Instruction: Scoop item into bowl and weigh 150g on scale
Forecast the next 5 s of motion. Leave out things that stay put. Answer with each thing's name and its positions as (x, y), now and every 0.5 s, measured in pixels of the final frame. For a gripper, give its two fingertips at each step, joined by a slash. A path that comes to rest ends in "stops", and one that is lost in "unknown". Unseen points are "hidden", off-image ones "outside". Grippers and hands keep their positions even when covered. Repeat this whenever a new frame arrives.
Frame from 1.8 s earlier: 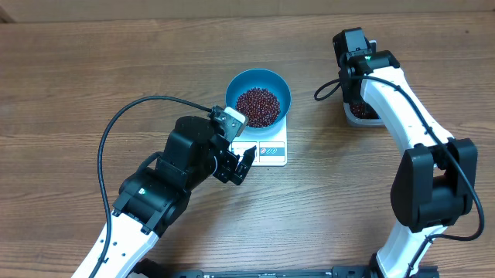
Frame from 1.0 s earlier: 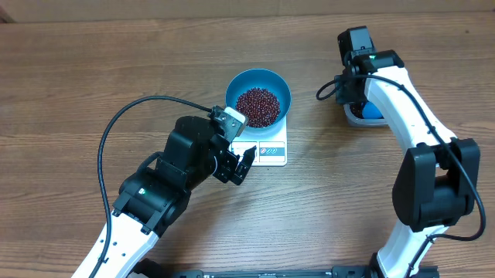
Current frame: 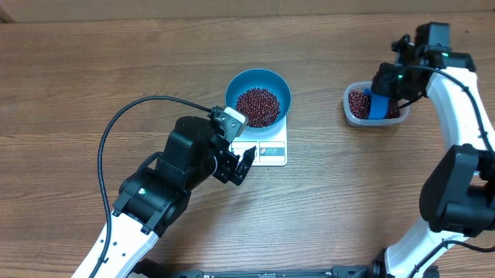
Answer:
blue measuring scoop: (380, 102) (379, 101) (379, 101) (380, 100) (388, 98) (385, 93) (375, 87) (365, 81) (329, 82) (299, 83) (282, 88)
robot's right gripper: (374, 88)/(374, 88) (375, 91)/(375, 91) (382, 91)/(382, 91) (389, 91)/(389, 91) (401, 90)/(401, 90) (413, 84)/(413, 84) (410, 76)/(410, 76) (391, 74)/(391, 74) (347, 74)/(347, 74) (315, 71)/(315, 71) (293, 76)/(293, 76)

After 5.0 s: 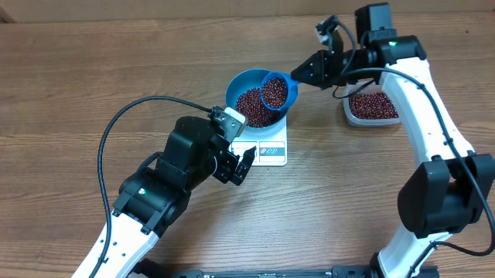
blue measuring scoop: (282, 88) (270, 86) (265, 87) (267, 89) (273, 90) (275, 92) stops
robot's right gripper: (293, 76)/(293, 76) (280, 75)/(280, 75) (268, 76)/(268, 76) (268, 76)/(268, 76) (272, 73)/(272, 73) (269, 74)/(269, 74) (270, 71)/(270, 71) (270, 72)/(270, 72) stops

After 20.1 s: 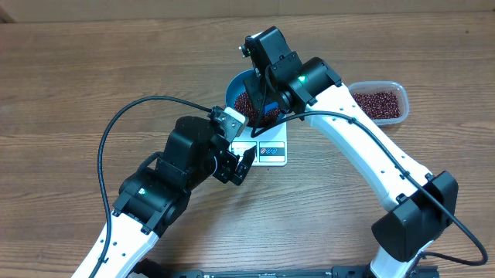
blue measuring scoop: (267, 96) (265, 96) (265, 96) (272, 94) hidden hidden hidden hidden hidden hidden (365, 99)
robot's right gripper: (261, 84)/(261, 84) (258, 85)/(258, 85) (258, 86)/(258, 86) (268, 75)/(268, 75) (271, 76)/(271, 76) (270, 78)/(270, 78) (270, 78)/(270, 78) (267, 80)/(267, 80) (286, 53)/(286, 53) (373, 50)/(373, 50) (365, 80)/(365, 80)

